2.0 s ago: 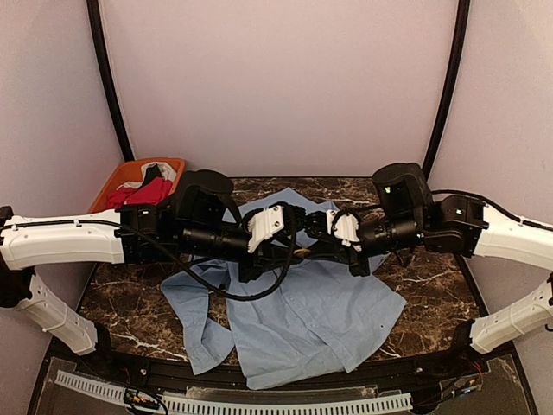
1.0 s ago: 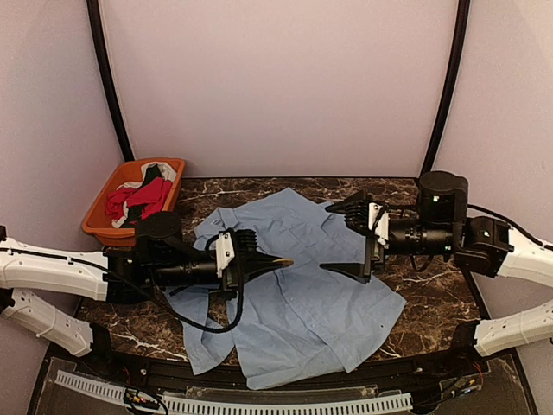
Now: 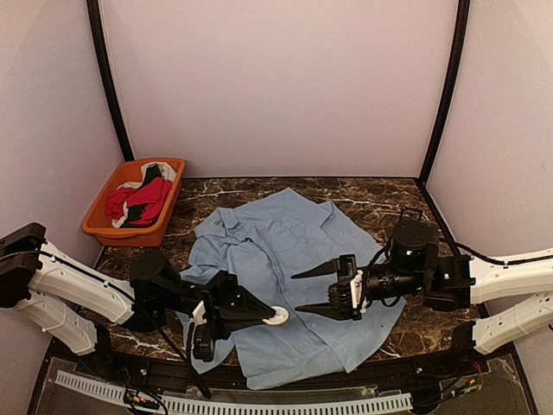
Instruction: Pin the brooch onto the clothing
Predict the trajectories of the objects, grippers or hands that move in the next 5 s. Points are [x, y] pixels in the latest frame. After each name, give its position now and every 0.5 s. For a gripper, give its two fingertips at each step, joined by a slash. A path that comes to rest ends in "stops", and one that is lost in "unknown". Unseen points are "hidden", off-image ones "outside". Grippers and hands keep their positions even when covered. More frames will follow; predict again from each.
round yellow brooch: [276, 316] [277, 318] [279, 320] [277, 320] [276, 321] [274, 322] [281, 302] [291, 288] [293, 278] stops
robot's left gripper: [274, 315]/[274, 317] [275, 317]/[276, 319] [278, 321]/[278, 323] [276, 318]/[276, 320] [275, 320]/[275, 322] [274, 317]/[275, 323] [258, 283]/[263, 300] [264, 265]/[267, 280] [277, 256]/[280, 278] [279, 267]/[282, 286] [284, 275]/[285, 292]
robot's right gripper: [296, 308]/[293, 279] [288, 303]/[286, 289] [286, 311]/[284, 301] [288, 312]/[286, 302] [286, 323]/[284, 315] [284, 317]/[284, 316] [292, 299]/[292, 299] [301, 284]/[301, 284] [304, 274]/[304, 273] stops

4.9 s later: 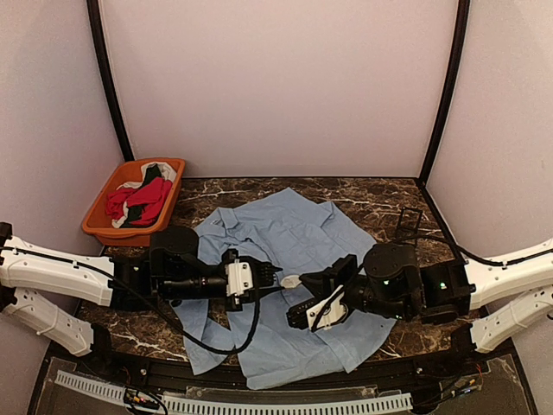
robot's left gripper: [282, 271]/[283, 288] [284, 277]/[285, 293] [284, 276]/[285, 285] [288, 277]/[289, 289] [285, 270]/[288, 285] [283, 273]/[285, 287] [285, 277]/[286, 289] [288, 283]/[289, 285] [279, 276]/[279, 278] [278, 282]/[279, 283] [279, 288]/[279, 290]
robot's right gripper: [302, 278]/[302, 278] [301, 276]/[301, 276] [299, 277]/[299, 277] [299, 277]/[299, 276] [301, 272]/[301, 272] [301, 272]/[301, 271] [301, 274]/[301, 273] [300, 276]/[300, 276] [314, 274]/[317, 240] [299, 301]/[297, 274] [294, 295]/[292, 277]

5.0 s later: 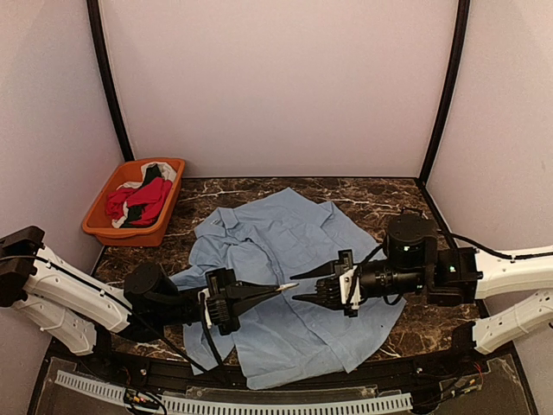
round yellow brooch: [287, 287] [288, 290] [286, 288] [295, 244] [286, 224] [278, 209] [276, 209] [281, 211] stops
robot's left gripper: [279, 288]/[279, 290] [280, 291]/[280, 294] [278, 284]/[281, 296] [224, 202]/[255, 235] [195, 199]/[230, 218] [198, 229]/[223, 248] [232, 225]/[241, 251] [241, 243]/[241, 262] [243, 247]/[244, 260] [244, 248]/[245, 257] [246, 246]/[247, 252]
robot's right gripper: [294, 296]/[292, 278] [291, 293]/[290, 283] [290, 287]/[289, 286] [301, 247]/[301, 246] [289, 207]/[289, 207] [279, 208]/[279, 208] [281, 214]/[281, 214] stops

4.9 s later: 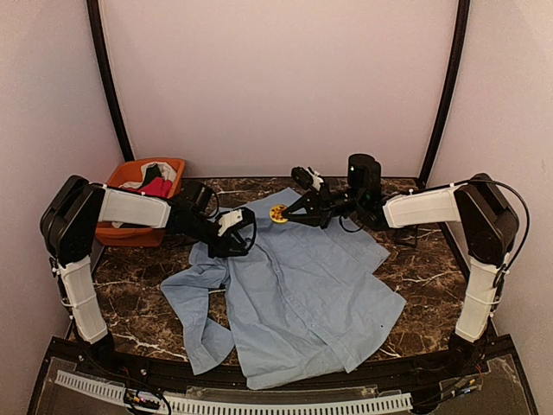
round yellow brooch: [279, 214] [279, 214] [282, 219] [282, 223] [282, 224] [282, 223] [281, 222] [266, 235] [253, 228] [250, 224] [249, 223]
robot's left gripper: [245, 246]/[246, 254] [247, 250]/[247, 251] [249, 225]/[249, 225] [242, 224]/[246, 234] [242, 225]/[246, 237] [244, 236]/[246, 243] [247, 240]/[247, 240] [245, 235]/[245, 235] [246, 229]/[246, 230] stops
robot's right gripper: [283, 217]/[283, 217] [284, 217]/[284, 217] [288, 221]/[288, 221] [286, 227]/[286, 227] [287, 227]/[287, 227] [286, 226]/[286, 227] [287, 224]/[287, 224] [270, 242]/[270, 243] [252, 223]/[252, 224] stops

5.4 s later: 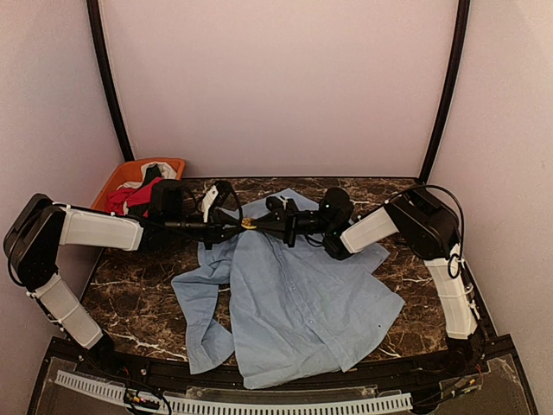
round yellow brooch: [249, 223] [246, 220] [241, 216] [241, 214] [240, 213] [241, 212] [244, 212] [245, 212] [246, 212] [250, 216] [255, 220]
robot's left gripper: [245, 227]/[246, 228] [241, 226]/[241, 227] [239, 213]/[239, 213] [239, 217]/[239, 217] [238, 215]/[238, 215] [238, 214]/[238, 215] [238, 215]/[238, 215] [239, 216]/[239, 216] [239, 218]/[239, 218] [238, 213]/[241, 218] [223, 198]/[231, 205]
robot's right gripper: [252, 225]/[252, 225] [251, 219]/[251, 219] [245, 218]/[245, 219] [243, 209]/[243, 210] [245, 213]/[245, 214] [246, 214]/[246, 214] [249, 213]/[249, 213] [247, 213]/[247, 213] [250, 213]/[250, 214] [254, 217]/[253, 217] [265, 228]/[265, 228]

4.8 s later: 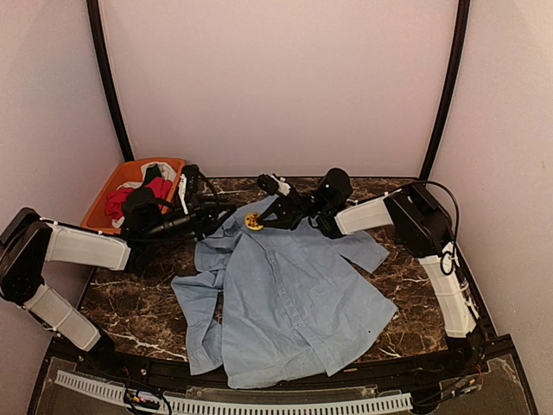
round yellow brooch: [254, 221] [257, 219] [259, 216] [258, 211] [256, 215] [254, 217] [251, 220] [247, 224] [245, 228] [245, 231] [245, 233]
robot's left gripper: [231, 202]/[235, 208] [224, 212]/[234, 223] [232, 216]/[240, 228] [237, 230]/[242, 244] [242, 225]/[246, 238] [242, 236]/[244, 244] [245, 234]/[246, 234] [246, 230]/[246, 230] stops
robot's right gripper: [259, 223]/[259, 223] [269, 223]/[269, 223] [263, 218]/[263, 218] [262, 213]/[262, 214] [260, 217]/[260, 218] [256, 217]/[256, 217] [255, 222]/[255, 223] [249, 222]/[249, 223] [248, 229]/[248, 229] [248, 233]/[248, 233] [247, 235]/[247, 235]

